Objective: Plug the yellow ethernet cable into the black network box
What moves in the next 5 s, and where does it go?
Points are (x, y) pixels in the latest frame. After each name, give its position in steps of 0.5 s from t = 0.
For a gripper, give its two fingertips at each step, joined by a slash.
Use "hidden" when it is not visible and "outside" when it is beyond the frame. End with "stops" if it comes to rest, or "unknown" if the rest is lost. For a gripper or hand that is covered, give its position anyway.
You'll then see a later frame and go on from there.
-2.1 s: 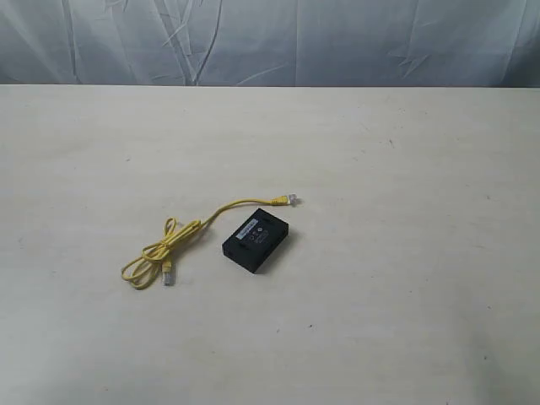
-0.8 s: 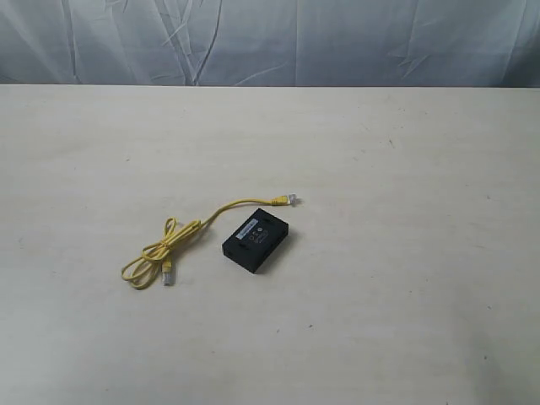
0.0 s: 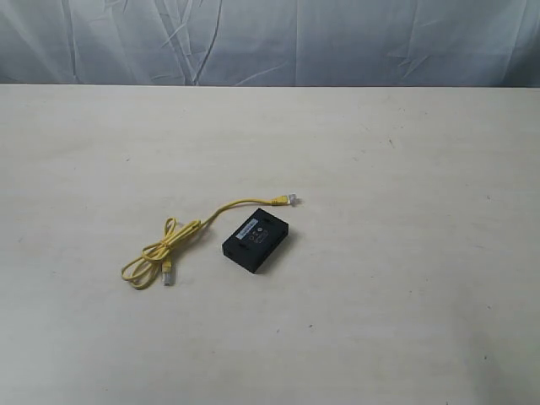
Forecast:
yellow ethernet cable: (184, 236) (184, 236) (184, 236) (184, 236) (184, 236) (184, 236) (184, 236) (181, 236) (173, 233) (148, 218) (89, 323)
robot's left gripper: outside outside (73, 143)/(73, 143) (190, 155)/(191, 155) (229, 182)/(229, 182) (258, 187)/(259, 191) (256, 180)/(258, 199) (251, 195)/(251, 214) (243, 206)/(243, 209) (205, 156)/(206, 159) (162, 259)/(163, 261)

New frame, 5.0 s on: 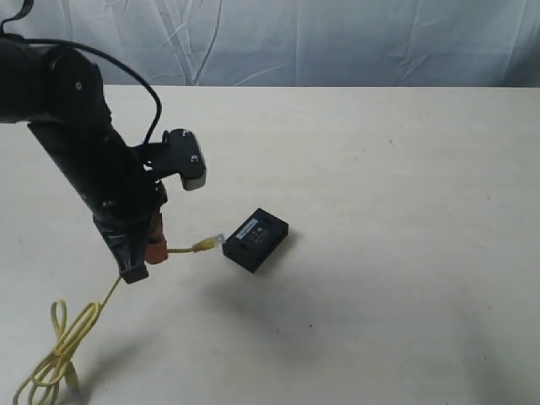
yellow ethernet cable: (89, 323) (91, 332) (115, 304) (113, 289) (102, 291) (101, 287) (104, 280) (105, 278) (87, 266) (83, 258) (85, 255)
black network box: (256, 240) (256, 240) (265, 233) (267, 232) (267, 232) (267, 232) (267, 232) (267, 232) (267, 232) (267, 232) (272, 238)
robot's left gripper: (162, 259)/(163, 261) (164, 282)/(164, 284) (185, 248)/(186, 251) (170, 233)/(170, 236) (153, 217)/(154, 220) (157, 211)/(158, 214) (158, 210)/(160, 212) (159, 207)/(160, 210) (121, 191)/(122, 193) (120, 184)/(121, 186) (122, 181)/(124, 183)
robot's right gripper: outside outside outside outside outside outside outside outside (444, 145)/(444, 145) (251, 184)/(251, 184) (238, 211)/(238, 211)

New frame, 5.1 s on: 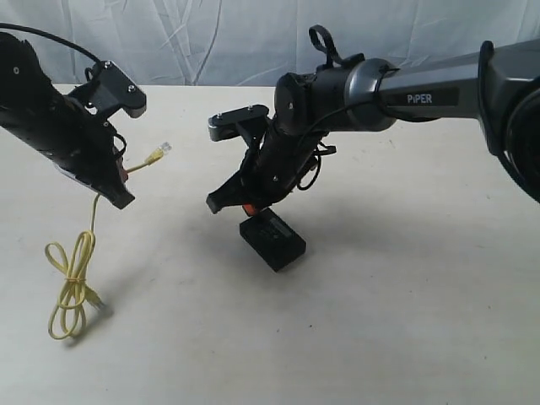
yellow ethernet cable: (85, 255) (86, 262) (93, 281) (114, 320) (127, 327) (133, 325) (135, 325) (137, 323) stops
black network box: (273, 239) (281, 249) (286, 255) stops
robot's left gripper: (122, 180)/(124, 183) (124, 180)/(125, 182) (149, 207)/(150, 209) (191, 268)/(191, 271) (201, 273)/(202, 276) (206, 276)/(206, 279) (207, 274)/(208, 276) stops
robot's right gripper: (249, 211)/(249, 211) (267, 216)/(267, 216) (300, 176)/(300, 176) (328, 226)/(328, 226) (327, 231)/(327, 231) (322, 234)/(322, 234) (314, 243)/(314, 243) (312, 243)/(312, 243) (310, 243)/(310, 243) (298, 241)/(298, 241) (309, 232)/(309, 232)

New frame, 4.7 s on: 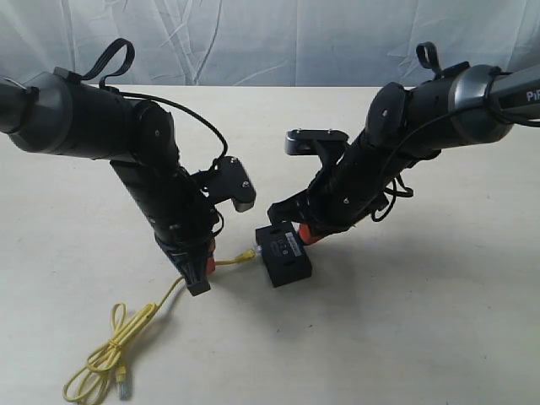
robot's left gripper: (210, 273)/(211, 276) (210, 273)/(211, 276) (208, 273)/(209, 276) (209, 272)/(210, 275) (210, 272)/(210, 275) (210, 272)/(210, 275) (210, 272)/(210, 274) (206, 260)/(210, 283) (170, 206)/(171, 207) (35, 168)/(36, 168) outside
robot's right gripper: (300, 241)/(300, 241) (309, 229)/(309, 229) (289, 238)/(289, 238) (304, 238)/(304, 238) (299, 249)/(299, 249) (304, 248)/(304, 248) (328, 209)/(328, 209) (330, 210)/(330, 210) (359, 234)/(359, 234) (461, 195)/(461, 195) outside

